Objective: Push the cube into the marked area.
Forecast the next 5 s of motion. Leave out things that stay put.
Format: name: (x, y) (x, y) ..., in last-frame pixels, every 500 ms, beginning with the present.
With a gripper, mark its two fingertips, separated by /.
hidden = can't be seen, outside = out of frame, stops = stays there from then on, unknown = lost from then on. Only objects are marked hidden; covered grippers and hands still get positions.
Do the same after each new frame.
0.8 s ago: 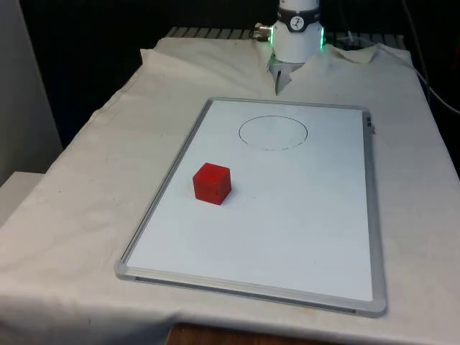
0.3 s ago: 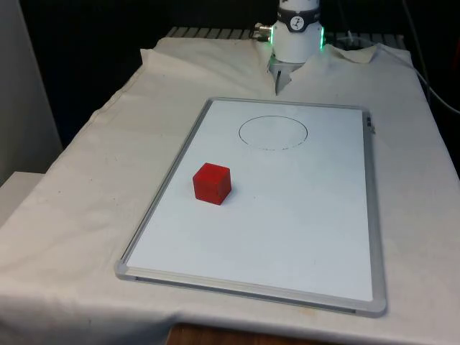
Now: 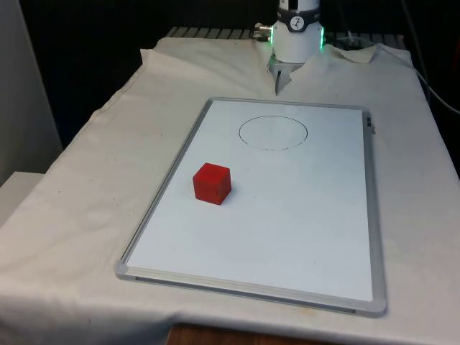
red cube: (212, 183) (212, 183) (212, 183) (212, 183) (212, 183) (212, 183) (212, 183) (213, 182) (219, 176) (233, 167) (244, 156)
black robot gripper: outside outside (259, 93)/(264, 93) (239, 122)/(244, 122) (221, 148)/(226, 148) (205, 166)/(210, 167) (195, 185)/(200, 185) (194, 192)/(199, 192) (200, 186)/(204, 187) (216, 178)/(221, 179) (227, 165)/(231, 166)

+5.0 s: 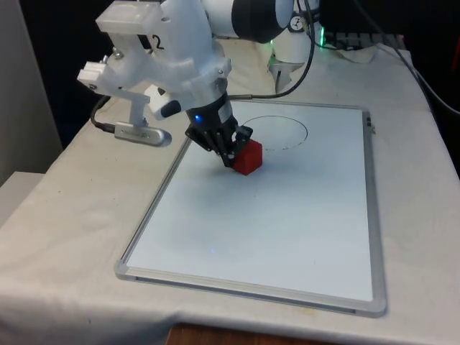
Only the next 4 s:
red cube: (244, 156) (259, 148) (267, 145) (276, 143) (282, 139) (286, 131) (287, 128) stops
black robot gripper: (227, 165)/(231, 166) (240, 155)/(244, 155) (251, 154)/(255, 155) (262, 154)/(266, 155) (275, 154)/(280, 155) (277, 144)/(281, 144) (274, 140)/(278, 140) (276, 142)/(280, 142) (289, 140)/(293, 140)

